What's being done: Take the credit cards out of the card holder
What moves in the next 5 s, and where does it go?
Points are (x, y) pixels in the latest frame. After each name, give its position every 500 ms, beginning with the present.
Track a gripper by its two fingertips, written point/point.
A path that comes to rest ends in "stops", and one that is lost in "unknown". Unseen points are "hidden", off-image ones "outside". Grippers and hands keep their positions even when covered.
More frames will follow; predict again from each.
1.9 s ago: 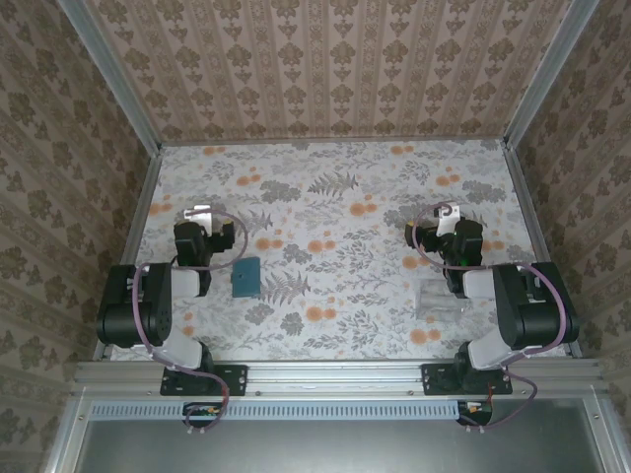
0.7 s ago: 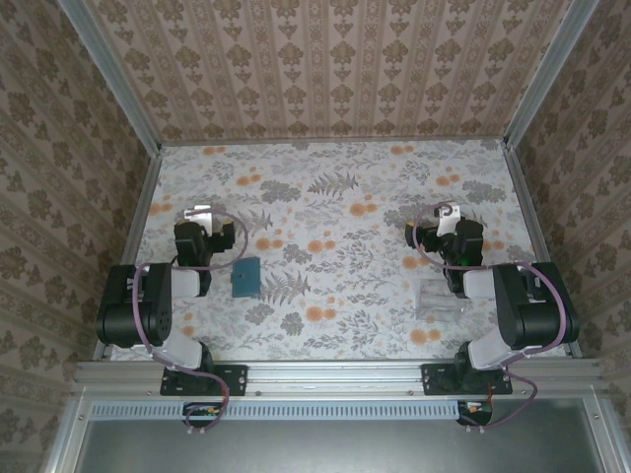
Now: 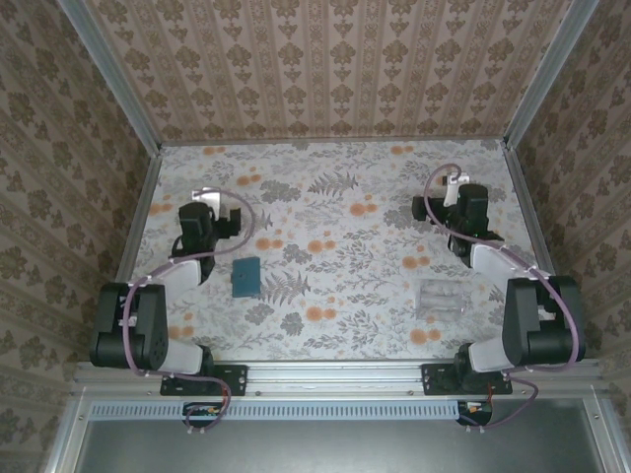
clear acrylic card stand: (441, 300) (441, 300) (441, 300) (441, 300) (444, 300) (447, 300) (447, 300) (447, 300) (446, 302) (436, 297) (393, 275)
robot's left gripper: (196, 208)/(231, 209) (217, 205)/(253, 209) (202, 228)/(239, 231) (195, 230)/(232, 230) stops
robot's right gripper: (420, 199)/(453, 198) (426, 231)/(445, 236) (419, 272)/(430, 274) (422, 285)/(429, 286) (417, 284)/(423, 285) (419, 285)/(425, 285) (417, 286)/(426, 287) (420, 293)/(426, 294) (424, 292)/(425, 292) (418, 284)/(418, 284) (377, 261)/(377, 261)

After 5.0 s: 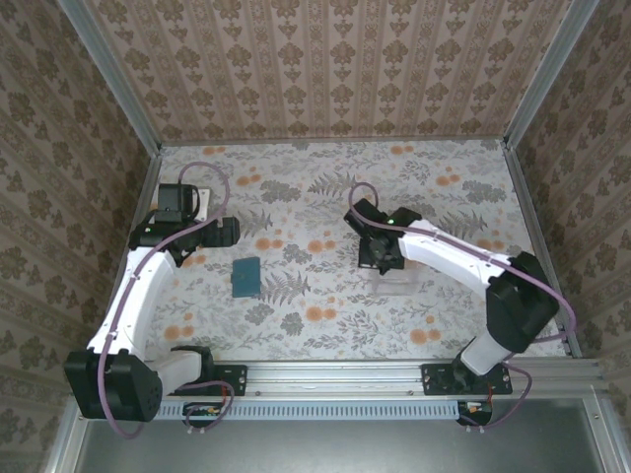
clear acrylic card stand: (393, 275) (359, 242) (344, 224) (352, 223) (349, 225) (349, 225) (349, 225) (349, 225) (351, 227) (347, 241) (346, 244)
robot's left gripper: (195, 230)/(232, 229) (196, 230)/(232, 230) (198, 230)/(235, 231) (199, 230)/(236, 231) (201, 231)/(238, 233) (202, 232)/(239, 234) (203, 234)/(239, 235) (203, 234)/(240, 235) (204, 234)/(240, 235) (207, 234)/(243, 236) (219, 246)/(254, 247)
robot's right gripper: (378, 261)/(378, 261) (344, 229)/(344, 229) (328, 211)/(328, 211) (333, 212)/(333, 212) (330, 214)/(332, 214) (325, 215)/(334, 216) (361, 199)/(370, 199) (363, 212)/(370, 213) (368, 217)/(369, 217) (366, 234)/(366, 234) (360, 229)/(373, 230)

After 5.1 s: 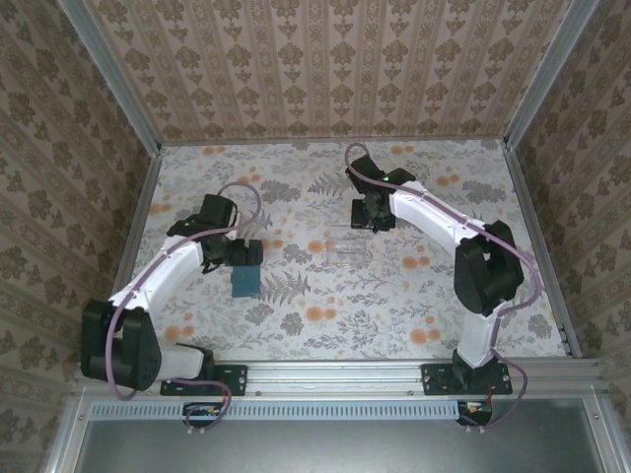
teal card holder: (246, 277) (247, 278) (265, 286) (301, 302) (311, 304) (311, 304) (311, 304) (324, 304) (334, 305) stops
robot's left gripper: (221, 256)/(255, 256) (230, 278)/(262, 275) (252, 282)/(275, 282) (294, 298)/(320, 302) (293, 295)/(323, 298) (298, 297)/(316, 300) (303, 299)/(309, 300) (318, 298)/(320, 298) (329, 299)/(329, 299) (323, 297)/(323, 297) (305, 298)/(318, 299)
robot's right gripper: (360, 224)/(375, 225) (364, 220)/(383, 221) (370, 234)/(388, 235) (374, 258)/(392, 259) (374, 261)/(391, 262) (373, 260)/(390, 261) (372, 268)/(386, 270) (350, 287)/(363, 289) (339, 302)/(353, 304) (344, 302)/(348, 303) (350, 302)/(362, 303)

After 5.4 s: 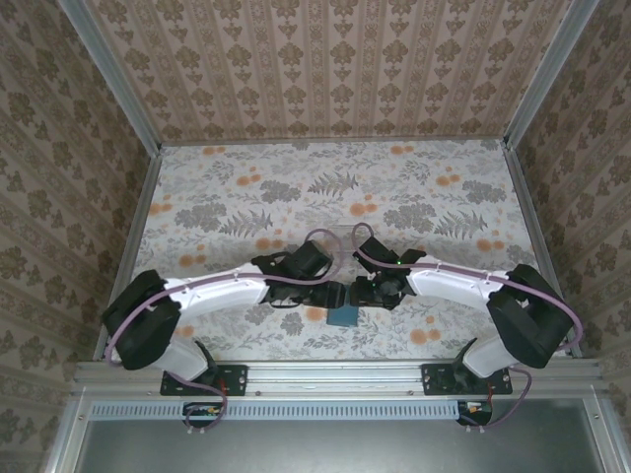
robot's left gripper: (316, 296)/(339, 299) (321, 297)/(334, 300) (314, 302)/(315, 302) (311, 308)/(311, 308) (310, 307)/(310, 307) (309, 306)/(309, 306) (306, 307)/(306, 307) (303, 308)/(303, 308) (301, 300)/(305, 299) (319, 288)/(329, 288) (316, 298)/(327, 298)
robot's right gripper: (355, 301)/(371, 302) (363, 294)/(379, 296) (353, 297)/(372, 298) (329, 302)/(361, 299) (329, 304)/(358, 300) (332, 302)/(360, 298) (336, 297)/(362, 293) (353, 297)/(367, 295) (360, 299)/(360, 299) stops

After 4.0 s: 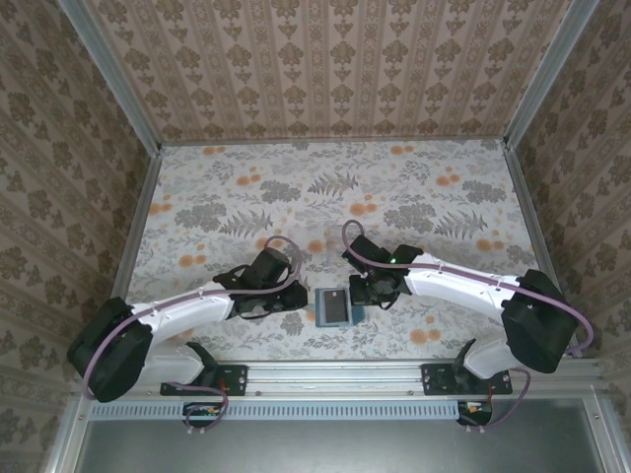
robot's left gripper: (301, 300)/(305, 299) (320, 288)/(329, 288) (316, 298)/(327, 298) (312, 302)/(323, 301) (310, 301)/(321, 301) (311, 301)/(321, 300) (315, 301)/(322, 301) stops
robot's right gripper: (360, 298)/(360, 298) (356, 298)/(356, 298) (356, 299)/(356, 299) (359, 300)/(371, 299) (370, 306)/(393, 303) (367, 302)/(389, 299) (357, 294)/(371, 294) (342, 298)/(350, 299) (346, 303)/(353, 304) (338, 303)/(343, 304) (345, 303)/(349, 304)

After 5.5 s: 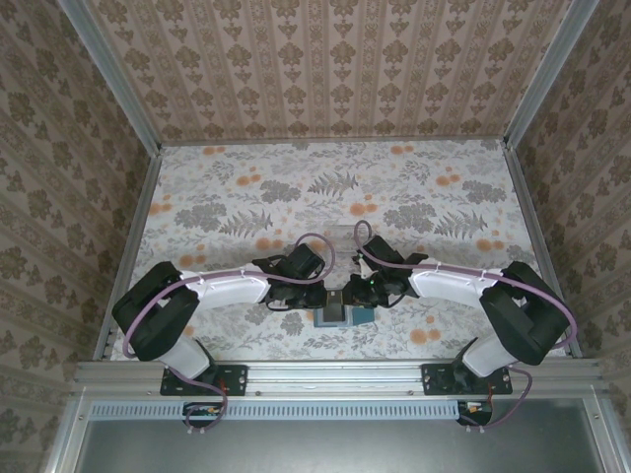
black credit card: (333, 306) (334, 306) (338, 306) (341, 306) (341, 306) (343, 306) (342, 306) (347, 306) (350, 306) stops
robot's left gripper: (319, 302)/(322, 302) (319, 302)/(323, 302) (319, 302)/(324, 302) (318, 302)/(324, 302) (326, 299)/(329, 299) (326, 304)/(328, 304) (326, 304)/(328, 304) (326, 304)/(328, 304) (326, 304)/(329, 304) (319, 303)/(325, 304) (306, 304)/(314, 304)
robot's right gripper: (344, 302)/(349, 303) (339, 302)/(343, 303) (335, 302)/(343, 303) (342, 301)/(351, 302) (346, 300)/(355, 302) (348, 304)/(356, 306) (344, 306)/(350, 307) (351, 304)/(354, 305) (362, 303)/(365, 304) stops

